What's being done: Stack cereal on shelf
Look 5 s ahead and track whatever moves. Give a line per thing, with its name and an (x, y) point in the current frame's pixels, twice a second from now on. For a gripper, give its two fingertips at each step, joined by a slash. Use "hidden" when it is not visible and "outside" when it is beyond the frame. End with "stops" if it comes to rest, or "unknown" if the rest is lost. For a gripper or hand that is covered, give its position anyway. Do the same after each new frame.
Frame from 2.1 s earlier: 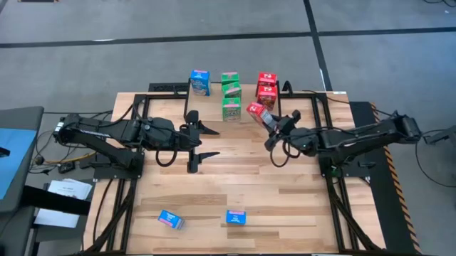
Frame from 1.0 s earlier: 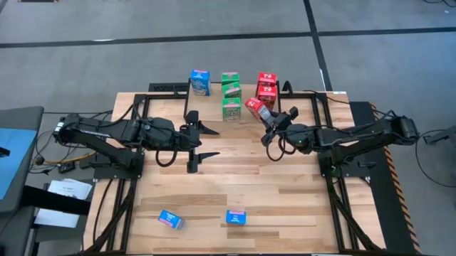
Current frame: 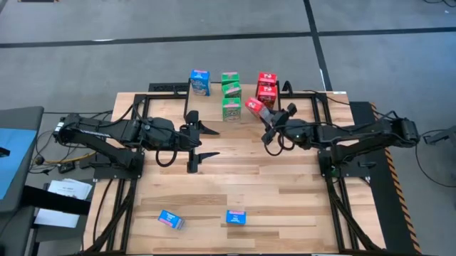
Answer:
red cereal box: (258, 111) (261, 111) (264, 111) (265, 111) stops

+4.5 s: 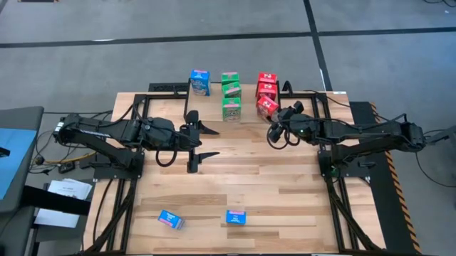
robot's right gripper: (266, 118)/(275, 109) (266, 118)/(275, 109) (268, 120)/(281, 108) (271, 124)/(283, 111) (274, 131)/(284, 116) (266, 134)/(276, 119) (259, 138)/(268, 124) (258, 135)/(269, 121) (261, 131)/(273, 118) (262, 127)/(275, 115) (266, 129)/(279, 117)

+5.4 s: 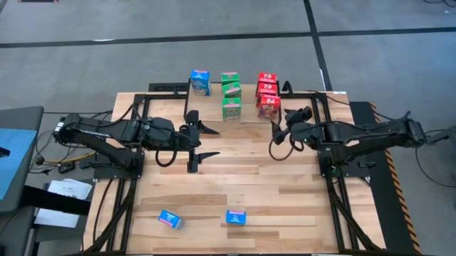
robot's right gripper: (270, 121)/(285, 110) (268, 118)/(282, 107) (266, 116)/(280, 106) (264, 116)/(277, 106) (266, 113)/(280, 103) (266, 122)/(279, 110) (263, 131)/(275, 118) (261, 126)/(273, 114) (259, 124)/(272, 113) (259, 125)/(272, 114) (256, 145)/(265, 130)

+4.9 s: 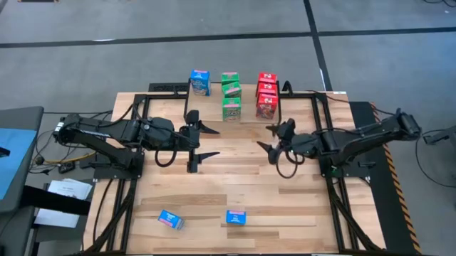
robot's left gripper: (220, 133)/(220, 151) (219, 134)/(220, 151) (220, 145)/(219, 162) (221, 151)/(218, 169) (221, 152)/(218, 171) (232, 178)/(229, 196) (239, 196)/(236, 214) (237, 202)/(235, 219) (234, 208)/(233, 224) (235, 207)/(234, 222) (236, 212)/(234, 222)
robot's right gripper: (257, 140)/(266, 126) (256, 156)/(263, 140) (258, 163)/(263, 145) (257, 157)/(263, 140) (256, 151)/(263, 134) (256, 151)/(263, 135) (256, 152)/(263, 135) (256, 153)/(263, 136) (257, 159)/(263, 141) stops

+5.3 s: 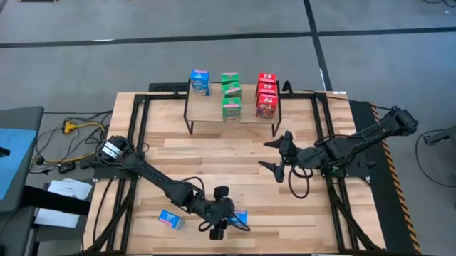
blue cereal box: (237, 218) (225, 194) (208, 144) (202, 111) (198, 98) stops
robot's left gripper: (236, 212)/(235, 222) (225, 190)/(225, 201) (206, 139)/(208, 149) (200, 105)/(202, 114) (195, 91)/(196, 100) (197, 91)/(198, 99) (195, 89)/(196, 97) (193, 88)/(195, 99) (189, 83)/(192, 96) (184, 91)/(187, 102) (185, 88)/(189, 100)
robot's right gripper: (258, 162)/(264, 144) (259, 166)/(264, 147) (260, 168)/(264, 149) (259, 166)/(263, 147) (256, 153)/(263, 135) (255, 144)/(264, 128) stops

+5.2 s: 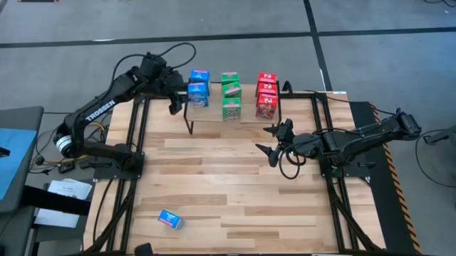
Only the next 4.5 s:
robot's left gripper: (187, 87)/(191, 99) (188, 88)/(192, 99) (182, 96)/(186, 109) (182, 123)/(184, 136) (178, 152)/(177, 166) (173, 172)/(171, 187) (174, 186)/(171, 202) (173, 202)/(169, 218) (173, 209)/(170, 225) (173, 212)/(170, 228)
robot's right gripper: (255, 144)/(264, 129) (255, 144)/(264, 129) (255, 144)/(264, 129) (255, 144)/(264, 129) (255, 144)/(264, 129) (255, 144)/(264, 129) (255, 145)/(263, 130) (255, 147)/(262, 133) (255, 148)/(262, 134) (255, 154)/(262, 139)

